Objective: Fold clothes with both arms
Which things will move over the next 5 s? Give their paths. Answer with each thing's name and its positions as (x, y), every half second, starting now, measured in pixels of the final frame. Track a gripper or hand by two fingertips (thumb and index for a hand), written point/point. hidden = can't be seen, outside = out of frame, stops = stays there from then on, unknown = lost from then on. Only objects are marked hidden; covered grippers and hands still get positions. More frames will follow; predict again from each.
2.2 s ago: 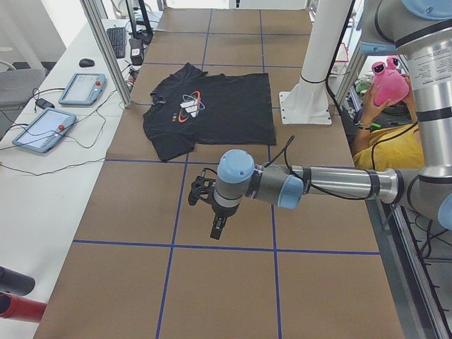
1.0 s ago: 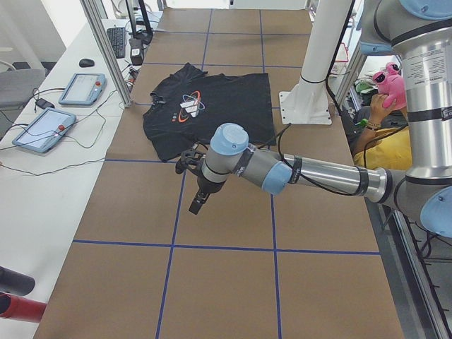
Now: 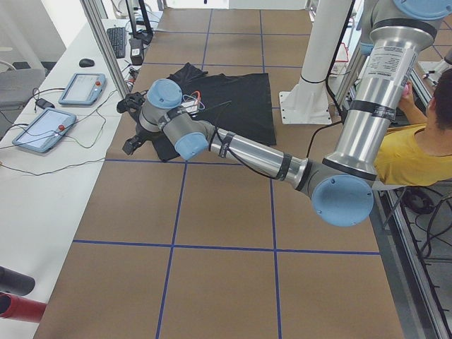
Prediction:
pink plush toy: hidden hidden hidden (386, 91) (385, 91) (385, 91) (387, 90) (388, 91) (390, 91) (393, 89) (397, 87)
hand on the left: outside outside outside (387, 103)/(372, 94) (386, 103)/(372, 94) (386, 103)/(372, 94) (384, 100)/(373, 93) (381, 102)/(372, 94) (378, 104)/(371, 95) (380, 103)/(374, 94) (388, 101)/(380, 91)
hand on the right: (401, 99)/(410, 85) (399, 100)/(407, 84) (396, 101)/(404, 83) (394, 102)/(401, 82) (394, 102)/(401, 82) (394, 102)/(400, 81) (395, 103)/(399, 93) (399, 102)/(403, 89) (402, 101)/(407, 84) (405, 101)/(410, 84) (406, 102)/(411, 86)
robot's left gripper: (131, 152)/(150, 139) (147, 139)/(163, 125) (149, 136)/(163, 122) stops
robot's right gripper: (206, 4)/outside (195, 20)/(195, 14) (185, 47)/(187, 42) (186, 60)/(189, 55) (185, 63)/(187, 59) (185, 65)/(187, 61) (186, 65)/(187, 63) (186, 65)/(186, 64) (181, 64)/(181, 64) (173, 69)/(173, 69) (171, 80)/(171, 80)

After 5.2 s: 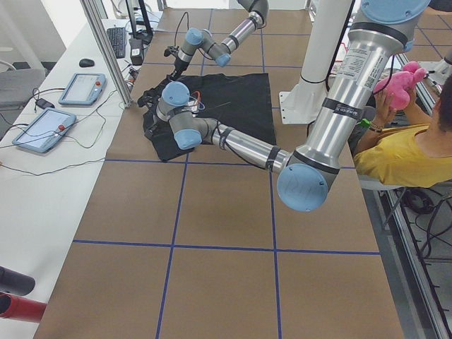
pink plush toy: (398, 85) (405, 89) (402, 93) (400, 95) (400, 95) (401, 96) stops
hand on the right: (406, 102)/(412, 88) (409, 108)/(418, 95) (409, 109)/(416, 96) (409, 111)/(415, 96) (410, 111)/(415, 97) (412, 112)/(416, 98) (413, 112)/(418, 97) (414, 112)/(420, 96) (413, 112)/(418, 97) stops
robot's left gripper: (150, 136)/(165, 123) (151, 136)/(165, 123) (150, 135)/(162, 121) (146, 146)/(154, 132) (150, 158)/(158, 145) (154, 161)/(159, 153) (156, 160)/(160, 153) (157, 161)/(161, 155) (161, 161)/(164, 156) (163, 159)/(165, 156) (164, 155)/(164, 154)
robot's right gripper: (172, 84)/(172, 83) (169, 86)/(172, 83) (165, 73)/(172, 67) (181, 50)/(185, 43) (192, 35)/(194, 29) stops

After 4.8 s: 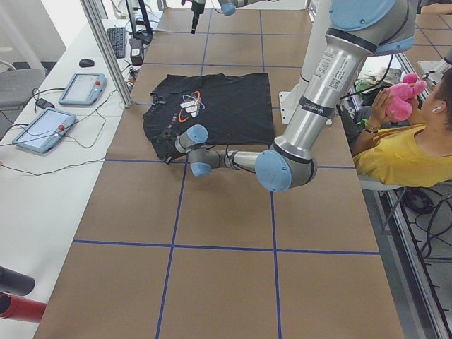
hand on the right: (410, 113)/(416, 99) (411, 113)/(417, 100) (411, 113)/(418, 100) (410, 113)/(417, 100) (409, 113)/(416, 99) (408, 112)/(415, 97) (409, 108)/(417, 91) (411, 104)/(419, 85) (414, 103)/(422, 87) (417, 104)/(425, 89) (419, 105)/(427, 91)
robot's left gripper: (164, 158)/(165, 158) (164, 145)/(164, 144) (169, 119)/(169, 118) (176, 109)/(176, 109) (176, 107)/(176, 107) (177, 105)/(182, 94) (193, 109)/(199, 95) (216, 121)/(221, 106) (242, 136)/(245, 121) (265, 144)/(265, 129) (273, 144)/(272, 133)
robot's right gripper: (193, 34)/(195, 27) (193, 34)/(195, 27) (193, 34)/(195, 27) (193, 34)/(195, 27) (193, 34)/(195, 27) (194, 34)/(196, 28) (209, 40)/(212, 35) (231, 52)/(234, 46) (249, 62)/(251, 56) (253, 61)/(255, 56) (253, 61)/(255, 55)

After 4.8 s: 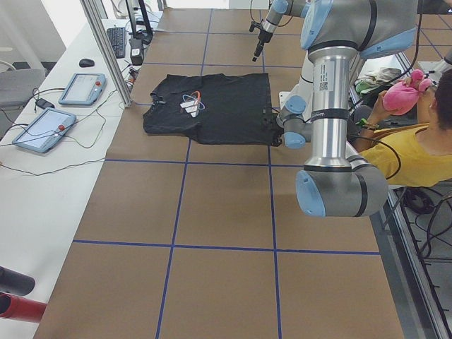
pink plush toy: (404, 94) (402, 101) (400, 107) (396, 110) (393, 111) (395, 107) (398, 102) (398, 98) (398, 95) stops
hand on the left: (395, 111)/(385, 93) (389, 112)/(381, 100) (383, 113)/(378, 106) (380, 116)/(376, 107) (378, 118)/(375, 107) (382, 112)/(376, 104) (385, 107)/(377, 101) (388, 107)/(378, 96) (391, 109)/(379, 93) (392, 110)/(380, 95) (393, 112)/(381, 98)
hand on the right: (418, 104)/(427, 90) (420, 106)/(428, 92) (421, 109)/(427, 95) (418, 110)/(420, 95) (416, 110)/(414, 96) (416, 108)/(416, 93) (416, 106)/(419, 90) (414, 105)/(420, 89) (412, 105)/(419, 88) stops
robot's left gripper: (271, 144)/(271, 131) (273, 145)/(272, 135) (273, 144)/(272, 139) (272, 141)/(272, 141) (272, 138)/(272, 138) (273, 134)/(273, 134) (273, 133)/(273, 133) (273, 133)/(273, 133) (273, 133)/(273, 133) (273, 133)/(273, 132) (275, 123)/(275, 123)
robot's right gripper: (253, 61)/(255, 55) (253, 61)/(255, 55) (253, 61)/(255, 55) (254, 62)/(256, 56) (259, 68)/(261, 62) (263, 75)/(264, 68) (264, 76)/(265, 70) (264, 77)/(265, 73) (264, 76)/(264, 74) (264, 75)/(264, 75) (264, 70)/(265, 70)

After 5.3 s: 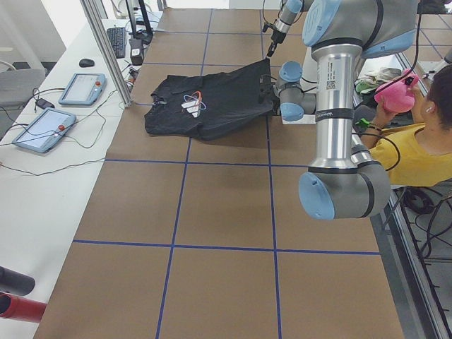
black printed T-shirt: (211, 102) (218, 102) (225, 102) (220, 108) (216, 108) (214, 105) (211, 103) stops
pink plush toy: (396, 94) (392, 99) (388, 104) (390, 99) (392, 96) (393, 95) (394, 94) (399, 94) (403, 96) (402, 98) (399, 97)
hand on the left: (393, 113)/(382, 100) (395, 112)/(386, 97) (396, 112)/(389, 94) (396, 110)/(389, 93) (394, 108)/(386, 92) (392, 107)/(382, 92) (390, 105)/(379, 92) (393, 108)/(382, 91) (395, 112)/(386, 90) (393, 113)/(385, 90) (388, 111)/(381, 90)
hand on the right: (412, 105)/(415, 87) (408, 109)/(411, 96) (403, 114)/(406, 104) (403, 109)/(407, 97) (403, 107)/(409, 94) (402, 107)/(411, 95) (402, 108)/(413, 95) (406, 109)/(417, 96) (408, 112)/(421, 101) stops
robot's left gripper: (274, 112)/(274, 112) (278, 99)/(278, 99) (287, 92)/(287, 91) (249, 95)/(249, 95) (211, 97)/(212, 96) (194, 98)/(194, 98) (185, 111)/(185, 111) (179, 120)/(179, 120) (174, 126)/(174, 126) stops
robot's right gripper: (265, 63)/(265, 62) (278, 50)/(278, 50) (284, 46)/(284, 46) (267, 45)/(267, 45) (246, 49)/(246, 49) (229, 46)/(229, 46) (210, 48)/(211, 48) (196, 48)/(197, 48) (190, 55)/(190, 55) stops

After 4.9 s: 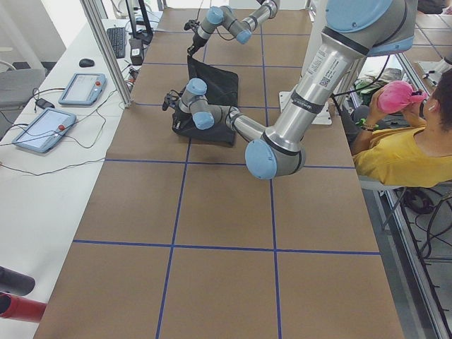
black printed T-shirt: (208, 103) (208, 106) (208, 108) (208, 109) (208, 109) (208, 109) (208, 109) (208, 108) (206, 111) (202, 121) (199, 129)
hand on the left: (388, 111)/(381, 90) (386, 112)/(380, 90) (383, 113)/(379, 90) (383, 112)/(378, 92) (384, 112)/(377, 94) (386, 112)/(377, 95) (388, 112)/(379, 95) (388, 110)/(378, 96) (387, 108)/(377, 97) (384, 104)/(375, 96) (382, 101)/(373, 95)
hand on the right: (405, 112)/(418, 103) (407, 110)/(419, 101) (408, 109)/(421, 99) (411, 108)/(422, 98) (414, 107)/(423, 98) stops
robot's left gripper: (175, 129)/(175, 128) (174, 127)/(174, 127) (173, 127)/(180, 117) (188, 137)/(197, 124) (212, 142)/(218, 128) (228, 146)/(233, 131) (229, 147)/(233, 136) (231, 139)/(233, 136) (232, 138)/(232, 137) (210, 154)/(210, 154) (162, 167)/(162, 167)
robot's right gripper: (189, 57)/(189, 57) (188, 58)/(190, 57) (187, 57)/(194, 51) (195, 53)/(200, 47) (196, 51)/(202, 45) (198, 50)/(203, 44) (198, 50)/(204, 44) (198, 50)/(203, 44) (198, 50)/(203, 44) (199, 52)/(204, 46) (200, 54)/(205, 48)

